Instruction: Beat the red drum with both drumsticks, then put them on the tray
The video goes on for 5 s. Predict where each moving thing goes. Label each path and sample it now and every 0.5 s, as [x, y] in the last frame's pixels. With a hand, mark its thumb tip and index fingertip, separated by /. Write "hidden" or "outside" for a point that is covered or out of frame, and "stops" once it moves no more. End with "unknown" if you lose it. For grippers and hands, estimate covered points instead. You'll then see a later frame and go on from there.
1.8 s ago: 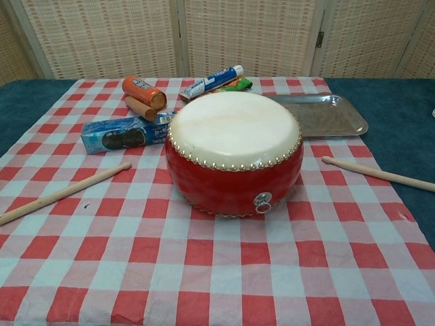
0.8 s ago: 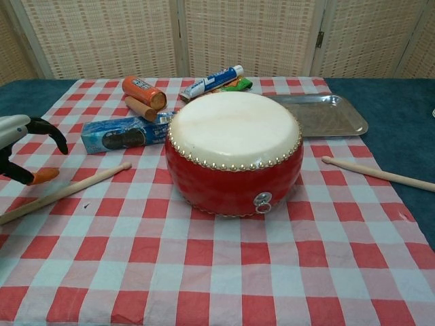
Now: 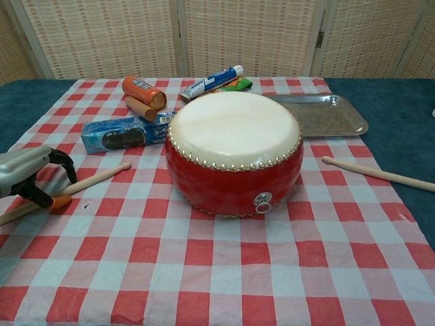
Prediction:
wooden drumstick: [64, 193] [67, 192] [63, 170] [51, 153] [39, 167] [32, 173] [32, 171] [47, 175] [70, 185] [61, 180] [60, 179]
left robot hand: [71, 199]/[74, 182] [75, 195]/[76, 184] [68, 176]/[70, 170] [56, 149]/[62, 149] [51, 134]/[63, 130] [47, 123]/[56, 130] [62, 144]/[64, 158] [83, 181]/[77, 184] [98, 213]/[85, 200] [99, 211]/[80, 200] [90, 198]/[76, 197]

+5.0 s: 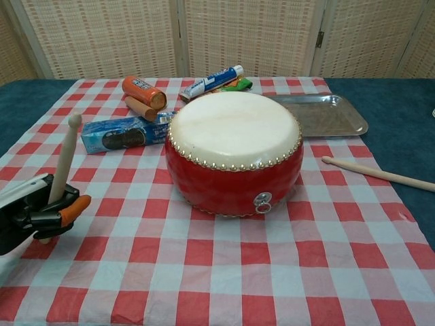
wooden drumstick: [60, 179] [44, 158] [38, 146] [35, 155] [31, 160] [24, 159] [21, 155] [24, 157] [25, 160] [26, 162] [25, 165]
wooden drumstick: [382, 175] [382, 175] [382, 175] [382, 175] [382, 175] [381, 166] [382, 139] [390, 126] [396, 137] [388, 136] [379, 137]
left robot hand: [90, 198]/[76, 197] [66, 172]/[53, 170] [50, 155]/[37, 153] [49, 163]/[36, 161] [46, 168]/[34, 165] [41, 169]/[28, 165] [39, 165]/[25, 162] [43, 166]/[29, 163] [44, 170]/[30, 166] [44, 173]/[30, 169] [43, 175]/[30, 171]
right robot hand: outside outside [413, 158]/[399, 132] [376, 166]/[368, 150] [357, 173]/[353, 162] [358, 166]/[355, 155] [370, 131]/[367, 121] [394, 100]/[382, 92] [399, 110]/[373, 99] [373, 141]/[354, 129] [347, 173]/[352, 163]

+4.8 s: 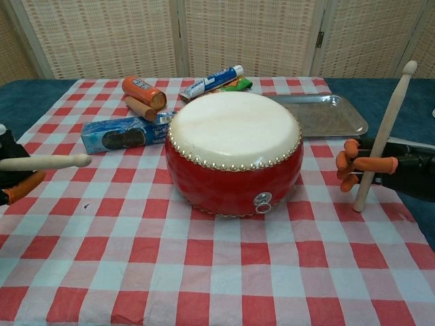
wooden drumstick: [25, 164] [25, 167] [26, 168] [29, 164] [56, 134] [116, 97] [154, 100] [155, 115] [156, 109] [160, 120] [159, 104]
wooden drumstick: [383, 136] [374, 139] [364, 145] [353, 139] [353, 95] [349, 61] [344, 90] [334, 85] [326, 88] [319, 76] [319, 82]
left robot hand: [43, 174]/[30, 170] [44, 177]/[30, 173] [45, 177]/[32, 174] [47, 173]/[34, 169] [67, 143]/[56, 139] [115, 106]/[107, 102] [147, 108]/[140, 103] [144, 121]/[139, 116] [146, 116]/[140, 111] [149, 131]/[143, 124] [150, 114]/[143, 108]
right robot hand: [355, 163]/[350, 154] [337, 183]/[358, 173] [327, 181]/[370, 175] [327, 164]/[366, 164] [337, 128]/[375, 115] [344, 92]/[372, 68] [350, 115]/[369, 94] [338, 111]/[360, 89] [334, 111]/[357, 91] [325, 91]/[350, 75] [327, 93]/[350, 80]

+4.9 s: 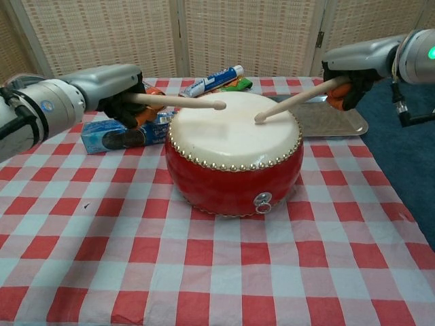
wooden drumstick: [160, 100] [158, 119] [161, 111] [164, 109] [165, 107] [158, 103] [128, 76] [118, 75] [111, 74] [111, 69] [120, 65]
wooden drumstick: [319, 89] [319, 54] [309, 80] [308, 78] [317, 61] [327, 56] [354, 67] [334, 84] [317, 104] [310, 119] [310, 119]
left robot hand: [151, 111]/[143, 105] [147, 129]/[141, 123] [152, 118]/[145, 113] [154, 117]/[147, 111] [155, 115]/[148, 109] [153, 112]/[144, 107] [125, 90]/[118, 84] [116, 89]/[108, 83] [110, 88]/[102, 82] [112, 83]/[104, 78] [119, 77]/[111, 72]
right robot hand: [328, 99]/[349, 86] [324, 68]/[351, 54] [317, 92]/[339, 79] [315, 90]/[337, 78] [322, 75]/[348, 62] [332, 71]/[356, 58] [363, 80]/[381, 68] [341, 97]/[350, 86] [326, 115]/[324, 92] [318, 121]/[303, 80] [320, 87]/[296, 47]

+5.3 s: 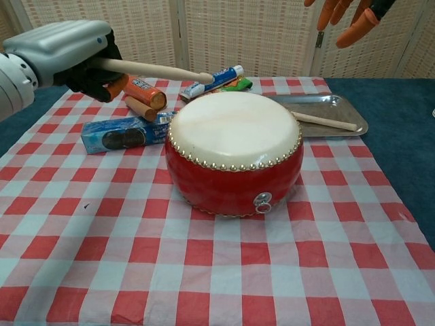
wooden drumstick: [132, 68] [170, 73] [195, 73] [204, 74] [206, 75] [208, 76] [209, 78] [210, 79] [214, 79] [221, 77] [248, 70]
left robot hand: [127, 77]/[120, 73] [158, 82]/[152, 78] [178, 81]/[173, 76] [185, 81]/[181, 75] [188, 82]/[184, 76] [189, 82]/[187, 76] [190, 83]/[188, 77] [190, 86]/[181, 83] [188, 91]/[186, 69] [186, 95]/[198, 42] [169, 96]/[178, 37]
right robot hand: [338, 46]/[306, 5] [282, 76]/[256, 45] [234, 96]/[225, 68] [216, 98]/[219, 71] [209, 97]/[216, 72] [207, 98]/[216, 72] [207, 99]/[217, 74] [208, 100]/[217, 75] [214, 99]/[223, 74] [225, 97]/[233, 72] [255, 91]/[264, 65]

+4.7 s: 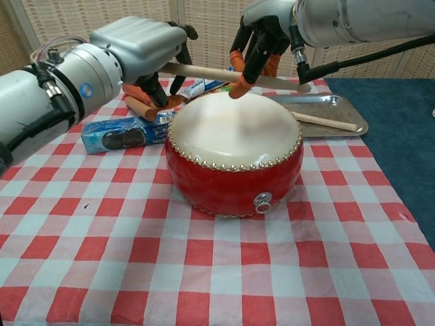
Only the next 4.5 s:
wooden drumstick: [226, 76] [263, 67] [343, 35] [352, 56] [332, 101] [324, 106] [336, 115] [341, 118] stops
left robot hand: [184, 98]/[194, 38] [160, 94]/[167, 37] [120, 93]/[123, 39] [100, 103]/[105, 50] [84, 103]/[88, 50] [71, 102]/[84, 50] [72, 100]/[85, 46] [59, 93]/[71, 37] [20, 82]/[27, 25] outside
right robot hand: [231, 96]/[239, 71] [271, 88]/[280, 61] [346, 58]/[360, 30] [357, 71]/[367, 51] [338, 110]/[339, 95] [319, 114]/[313, 97] [327, 115]/[315, 78] [324, 103]/[310, 65] outside outside

